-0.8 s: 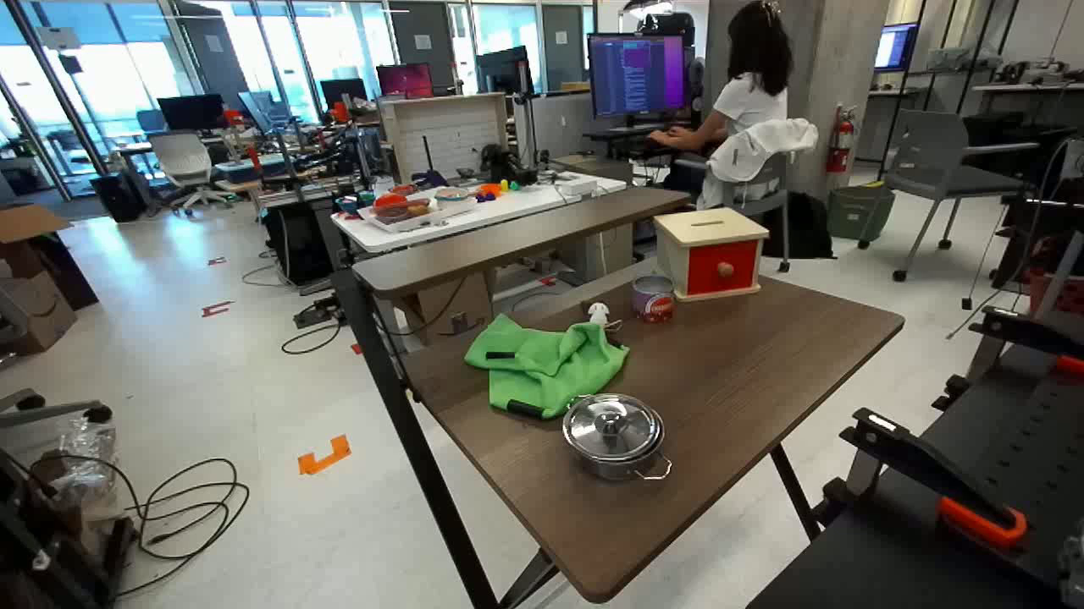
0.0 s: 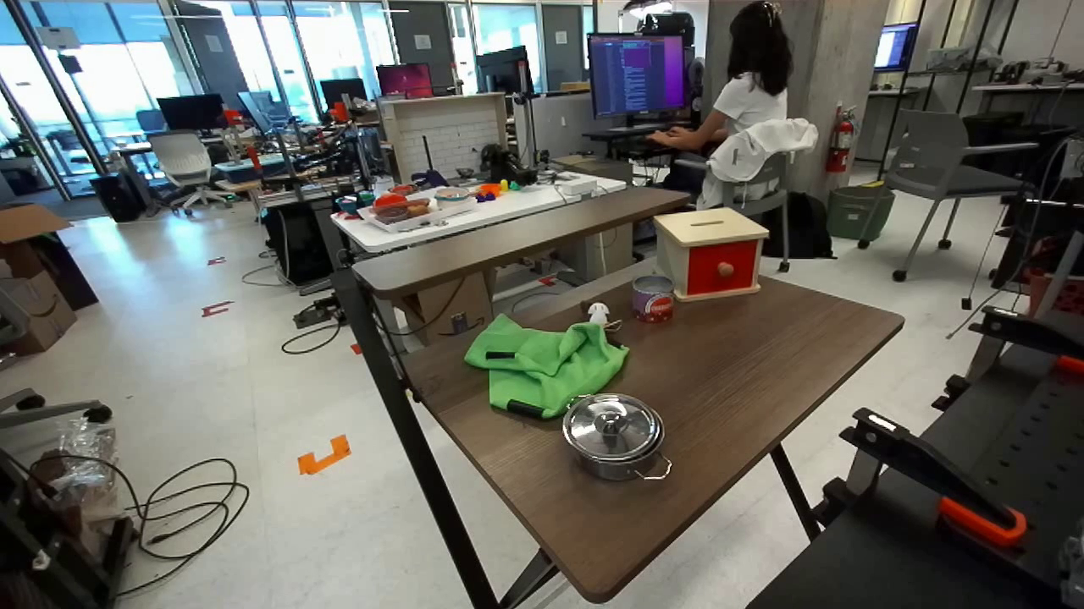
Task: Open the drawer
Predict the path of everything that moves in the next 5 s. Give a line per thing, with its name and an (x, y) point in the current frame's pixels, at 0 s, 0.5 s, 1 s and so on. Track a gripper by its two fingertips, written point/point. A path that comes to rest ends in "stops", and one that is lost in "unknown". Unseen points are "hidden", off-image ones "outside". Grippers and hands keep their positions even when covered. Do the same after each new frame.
gripper: outside outside (973, 99)/(953, 112) (878, 186)/(855, 199) (800, 226)/(769, 237) (781, 248)/(748, 259) (771, 256)/(736, 267) (770, 268)/(734, 280) (755, 268)/(716, 278) (749, 264)/(708, 270) (745, 272)/(712, 277)

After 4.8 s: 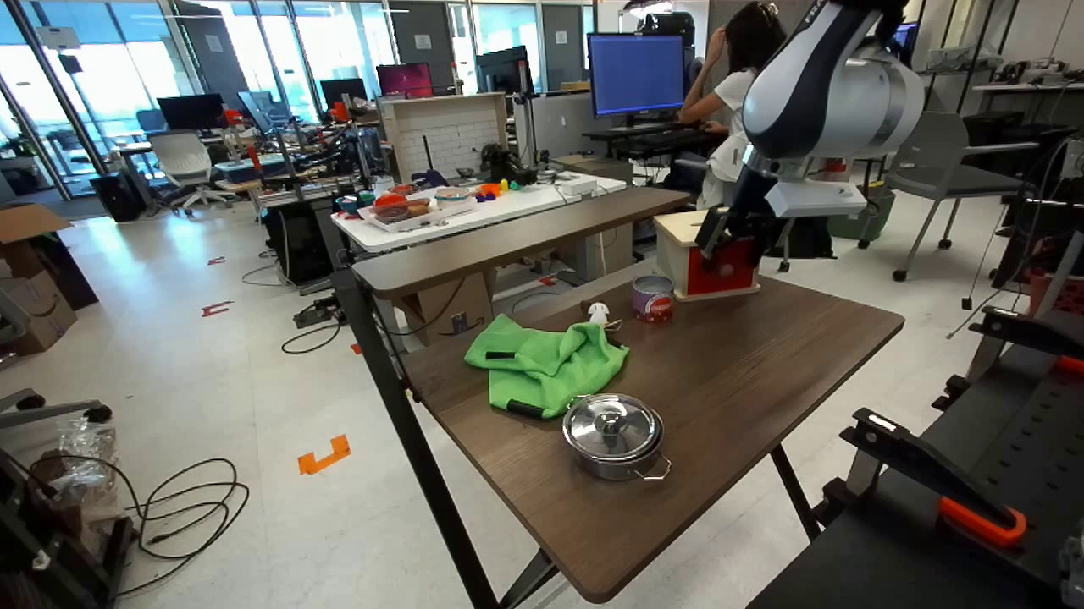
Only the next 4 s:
red-fronted wooden drawer: (711, 259) (711, 259) (711, 259) (712, 260) (719, 266) (726, 271) stops
gripper: (749, 266)/(707, 271) (736, 277)/(717, 280) (731, 278)/(720, 280) (733, 279)/(721, 281) (743, 287)/(731, 290) (754, 295)/(742, 298) (760, 298)/(749, 302) (768, 303)/(755, 308) (830, 339)/(795, 356)

